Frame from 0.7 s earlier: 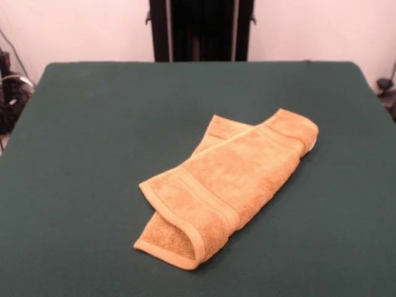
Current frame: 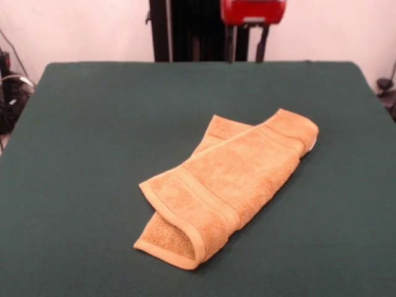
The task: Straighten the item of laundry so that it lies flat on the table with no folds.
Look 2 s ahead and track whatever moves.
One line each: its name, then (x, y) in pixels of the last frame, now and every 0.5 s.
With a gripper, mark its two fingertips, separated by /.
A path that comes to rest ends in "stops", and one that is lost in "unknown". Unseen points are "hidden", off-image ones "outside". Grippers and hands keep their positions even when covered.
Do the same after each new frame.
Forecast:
red robot gripper: (230, 62)/(259, 62) (210, 105)/(239, 105) (198, 121)/(226, 121) (173, 131)/(202, 131) (149, 144)/(180, 145)

